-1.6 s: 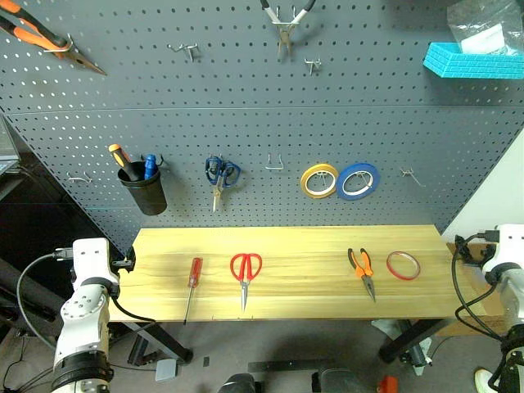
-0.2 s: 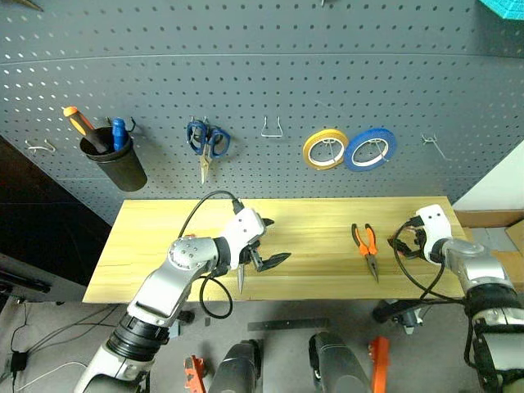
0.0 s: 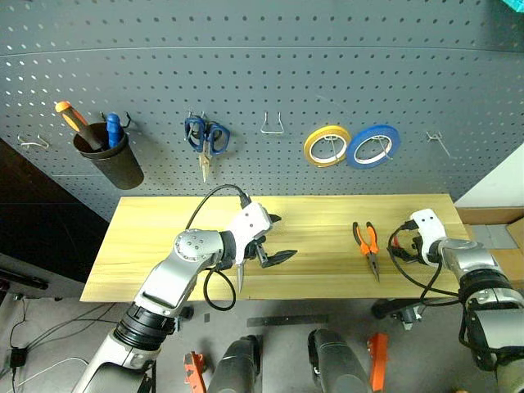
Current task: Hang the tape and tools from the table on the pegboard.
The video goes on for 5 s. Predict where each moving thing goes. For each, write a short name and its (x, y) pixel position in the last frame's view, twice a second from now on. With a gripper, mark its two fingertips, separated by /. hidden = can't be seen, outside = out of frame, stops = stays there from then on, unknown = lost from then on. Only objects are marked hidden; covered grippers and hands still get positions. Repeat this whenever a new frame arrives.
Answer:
red tape roll: (413, 242) (419, 249) (428, 238) (442, 164) (433, 143) (413, 139) (411, 139) (406, 136) stops
small orange and black pliers: (368, 249) (368, 248) (367, 246) (360, 242) (361, 242) (360, 241) (358, 240) (356, 238) (352, 233) (306, 162) (254, 71)
red-handled scissors: (241, 256) (241, 256) (240, 255) (235, 255) (236, 255) (235, 254) (233, 254) stops
red-handled screwdriver: (183, 264) (183, 263) (181, 263) (177, 265) (177, 265) (176, 265) (174, 265) stops
left gripper: (282, 219)/(298, 251) (302, 215)/(317, 250) (321, 207)/(335, 245) (335, 189)/(349, 229) (330, 186)/(345, 224) (288, 196)/(301, 230) (265, 209)/(276, 241) (265, 210)/(276, 243) (258, 211)/(271, 242) (222, 196)/(246, 219) (202, 176)/(233, 195)
right gripper: (391, 249)/(423, 241) (404, 261)/(423, 253) (415, 254)/(425, 247) (421, 182)/(430, 179) (413, 163)/(428, 160) (383, 198)/(419, 191) (344, 239)/(369, 235) (344, 236)/(365, 233) (345, 232)/(358, 230) (303, 170)/(314, 167) (251, 87)/(264, 84)

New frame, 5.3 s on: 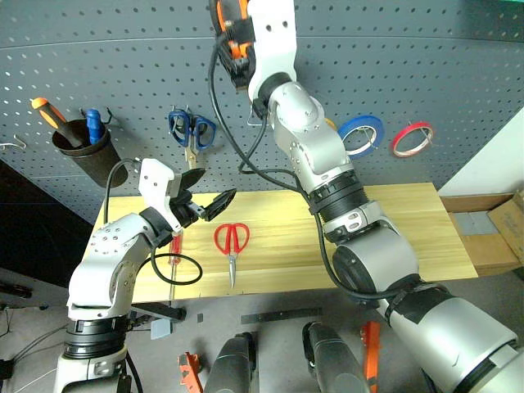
small orange and black pliers: (237, 37) (259, 89) (258, 97) (257, 105) (257, 110) stops
red-handled scissors: (232, 250) (232, 249) (232, 249) (232, 249) (231, 248) (230, 243) (229, 238) (209, 184) (189, 143) (190, 147) (191, 151)
left gripper: (206, 170)/(237, 189) (213, 165)/(243, 185) (212, 203)/(242, 216) (210, 241)/(241, 247) (212, 262)/(240, 263) (218, 256)/(235, 256) (224, 249)/(230, 249) (203, 196)/(210, 198) (183, 156)/(192, 160) (184, 160)/(194, 163) (186, 164)/(195, 167)
right gripper: (234, 54)/(247, 52) (255, 107)/(266, 105) (250, 155)/(266, 142) (245, 202)/(265, 179) (244, 231)/(268, 202) (261, 229)/(284, 202) (278, 228)/(300, 201) (277, 203)/(301, 173) (275, 183)/(300, 150) (271, 177)/(297, 142) (268, 171)/(294, 135)

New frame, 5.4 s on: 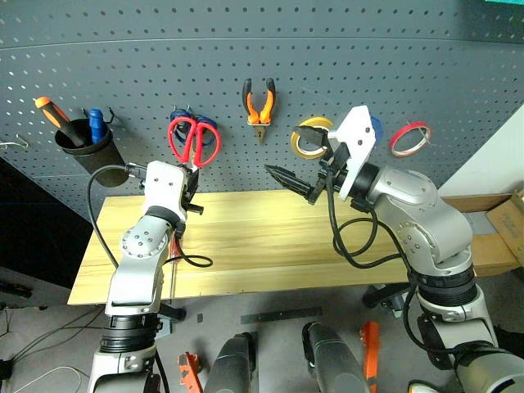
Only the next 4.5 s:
red tape roll: (409, 138) (408, 138) (408, 138) (406, 138) (410, 138) (409, 139) (409, 139) (409, 139) (400, 149) (392, 159)
small orange and black pliers: (259, 110) (257, 110) (257, 109) (255, 109) (260, 108) (259, 109) (259, 109) (259, 109) (259, 121) (259, 133)
red-handled scissors: (192, 154) (189, 150) (188, 144) (186, 144) (190, 143) (187, 143) (187, 143) (187, 143) (192, 153) (197, 163)
red-handled screwdriver: (174, 261) (173, 262) (173, 261) (171, 261) (161, 238) (98, 130) (51, 60) (75, 115) (96, 133) (117, 152)
left gripper: (187, 167)/(196, 170) (167, 212)/(202, 213) (155, 249)/(192, 249) (162, 251)/(182, 252) (153, 233)/(163, 231) (78, 111)/(97, 110) (28, 38)/(52, 37) (34, 70)/(71, 66) (110, 125)/(150, 128) (185, 180)/(229, 190)
right gripper: (264, 165)/(292, 129) (252, 199)/(280, 165) (236, 238)/(260, 210) (222, 242)/(244, 214) (228, 219)/(255, 185) (208, 192)/(236, 149) (196, 170)/(224, 121) (193, 168)/(223, 120) (243, 189)/(273, 152) (292, 210)/(323, 185)

